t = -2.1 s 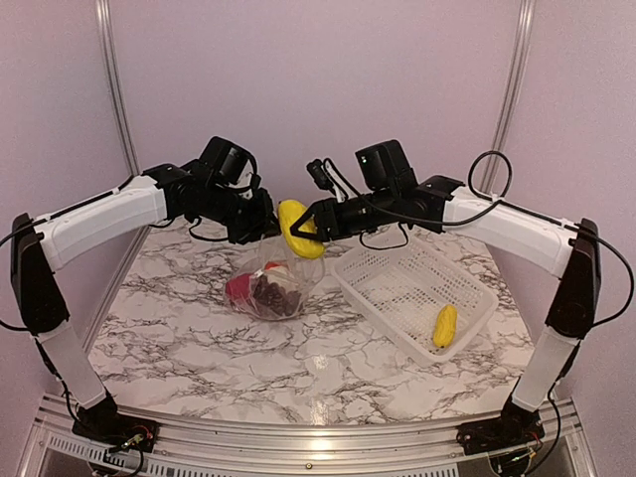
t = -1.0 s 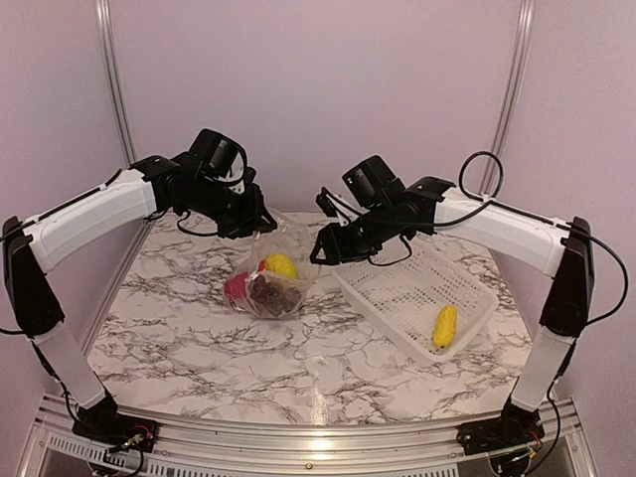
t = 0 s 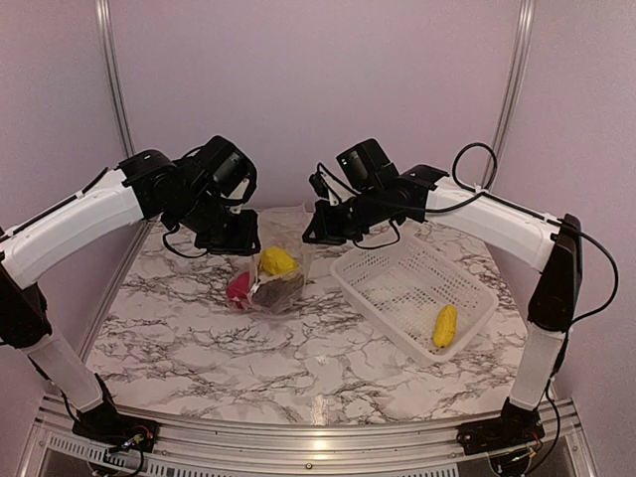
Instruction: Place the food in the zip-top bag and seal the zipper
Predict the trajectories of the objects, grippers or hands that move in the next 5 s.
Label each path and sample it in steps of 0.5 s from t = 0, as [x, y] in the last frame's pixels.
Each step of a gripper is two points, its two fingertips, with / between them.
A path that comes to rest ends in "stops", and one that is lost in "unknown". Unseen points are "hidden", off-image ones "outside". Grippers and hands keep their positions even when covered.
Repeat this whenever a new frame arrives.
large yellow toy fruit: [278, 262] [283, 268] [286, 270] [288, 271] stops
small yellow toy corn: [445, 326] [445, 326] [445, 326] [445, 326] [445, 326] [439, 318] [430, 310] [426, 307] [410, 287] [383, 250] [352, 224]
robot's left gripper: [244, 249]/[258, 249] [254, 249]/[254, 249] [262, 248]/[262, 248] [267, 249]/[267, 249] stops
robot's right gripper: [305, 239]/[305, 239] [305, 233]/[315, 235] [378, 238]/[394, 242] [432, 300]/[450, 305] [437, 309]/[453, 314] [436, 309]/[451, 313] [423, 300]/[439, 305] [414, 302]/[432, 307] [411, 274]/[426, 279] [373, 234]/[387, 238] [337, 218]/[351, 220]

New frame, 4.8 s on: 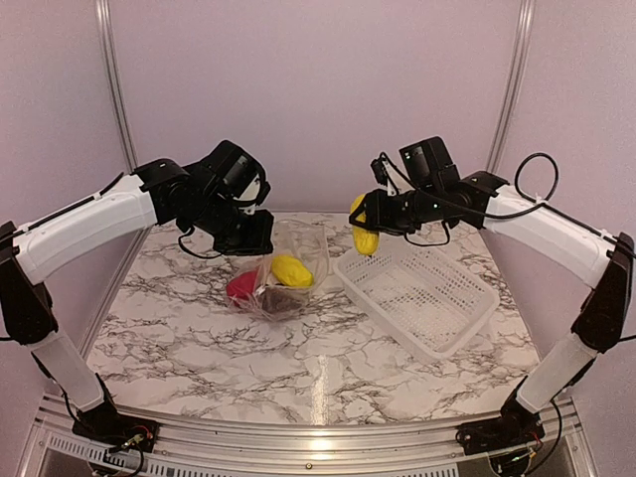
clear zip-top bag: [280, 272] [280, 272] [280, 272] [280, 272] [280, 272] [278, 272] [279, 269] [280, 266] [287, 268] [292, 271] [294, 272]
large yellow toy fruit: [291, 271] [291, 271] [291, 270] [293, 269] [293, 268] [292, 267] [296, 272] [300, 276] [307, 281] [313, 282] [319, 281]
small yellow toy corn: [364, 226] [332, 225] [302, 227] [294, 276] [293, 276] [292, 276] [290, 273] [289, 269] [293, 269] [296, 271] [299, 272]
purple toy grapes: [280, 299] [280, 298] [280, 297] [276, 295] [275, 293] [275, 292] [274, 290] [273, 289] [278, 293] [286, 293] [290, 291]
red toy fruit: [241, 287] [241, 287] [241, 287] [241, 287] [241, 287] [241, 287] [243, 294] [245, 301] [251, 312] [254, 316] [256, 316]
robot's left gripper: [270, 250]/[270, 250] [268, 248]/[268, 248] [267, 245]/[267, 245] [264, 242]/[264, 242] [261, 238]/[261, 238] [268, 237]/[268, 237] [264, 236]/[274, 233] [218, 213]/[231, 211] [237, 257]/[245, 271] [251, 258]/[261, 276] [268, 250]/[274, 261]
robot's right gripper: [350, 220]/[364, 223] [306, 219]/[320, 220] [288, 225]/[302, 224] [277, 242]/[296, 236] [298, 263]/[307, 253] [304, 284]/[311, 272] [296, 290]/[296, 290] [292, 264]/[292, 264] [299, 273]/[299, 273] [305, 265]/[305, 265] [303, 262]/[303, 262]

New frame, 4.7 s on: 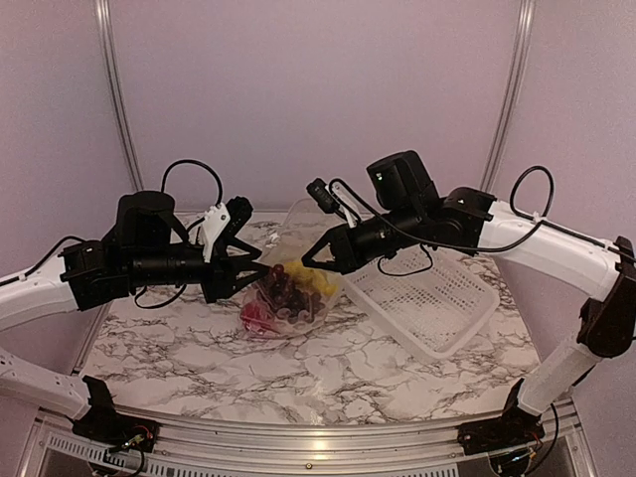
clear zip-top bag: [293, 272] [295, 272] [299, 275] [302, 277] [295, 286] [285, 297] [281, 302] stops
large yellow toy fruit: [315, 281] [322, 281] [327, 285] [327, 288] [316, 297] [304, 309] [301, 314] stops
small yellow toy corn: [296, 272] [302, 272] [306, 275] [307, 277] [295, 285] [283, 294] [281, 298] stops
purple toy grapes: [289, 292] [290, 290] [293, 292] [293, 295] [280, 304] [265, 314] [262, 318] stops
red toy fruit: [255, 316] [257, 315] [260, 319] [260, 319] [245, 327] [229, 334] [225, 334] stops
white toy cauliflower: [290, 314] [292, 315] [296, 319] [296, 321] [283, 330] [269, 340] [266, 342] stops
robot's left gripper: [260, 256]/[268, 271] [270, 244]/[277, 254] [281, 240]/[286, 249] [287, 244]/[287, 244] [272, 247]/[272, 247] [259, 256]/[259, 256] [257, 263]/[257, 263] [256, 260]/[256, 260] stops
robot's right gripper: [303, 262]/[303, 262] [306, 259]/[306, 259] [309, 260]/[309, 260] [311, 262]/[311, 262] [315, 205]/[329, 199] [280, 227]/[289, 212] [258, 251]/[262, 232] [259, 259]/[262, 241] [255, 253]/[257, 240] [252, 248]/[255, 235] [252, 248]/[254, 240]

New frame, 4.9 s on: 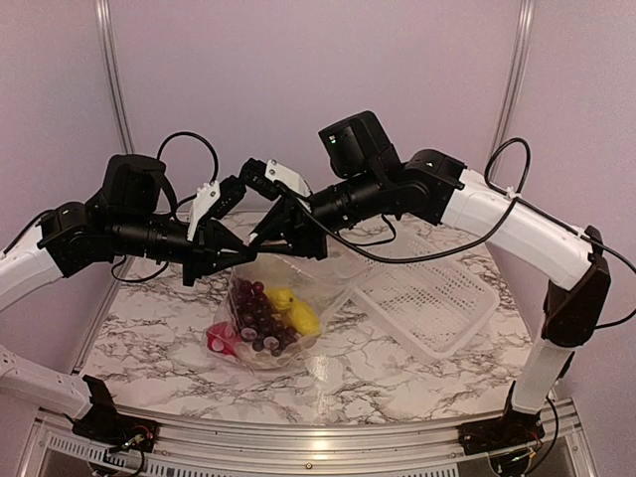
clear zip-top bag: [280, 302] [280, 302] [280, 302] [281, 300] [282, 298] [281, 289] [284, 279] [283, 279] [277, 283] [259, 287] [267, 258]
large yellow toy fruit: [302, 316] [302, 316] [301, 316] [301, 317] [301, 318] [302, 308] [310, 291] [311, 287] [299, 295] [272, 314] [280, 280]
small yellow toy corn: [280, 298] [280, 298] [279, 298] [279, 299] [281, 299] [280, 289] [284, 276] [284, 274] [273, 281] [267, 285] [268, 254]
purple toy grapes: [260, 316] [260, 316] [258, 315] [258, 315] [258, 313] [256, 302] [263, 293] [263, 292] [252, 297] [236, 275] [243, 256]
red toy fruit: [223, 337] [223, 337] [222, 336] [222, 335] [222, 333] [225, 330] [243, 325] [249, 325] [242, 328] [260, 315] [250, 276]
white toy cauliflower: [265, 343] [265, 343] [264, 343] [264, 343] [264, 342] [266, 336] [278, 325] [280, 322] [272, 327] hidden [265, 283]
robot's left gripper: [255, 256]/[255, 256] [255, 255]/[255, 255] [254, 253]/[254, 253] [254, 253]/[254, 253] [256, 246]/[256, 246] [241, 231]/[241, 231] [227, 226]/[227, 226] [221, 231]/[221, 231] [220, 234]/[220, 234] [234, 221]/[234, 221] [237, 197]/[238, 198]
robot's right gripper: [252, 248]/[254, 240] [252, 250]/[254, 239] [252, 249]/[254, 240] [253, 246]/[254, 244] [256, 244]/[256, 242] [274, 232]/[275, 230] [324, 230]/[325, 228] [351, 234]/[352, 232] [356, 238]/[358, 234] [334, 208]/[338, 203] [344, 187]/[351, 181]

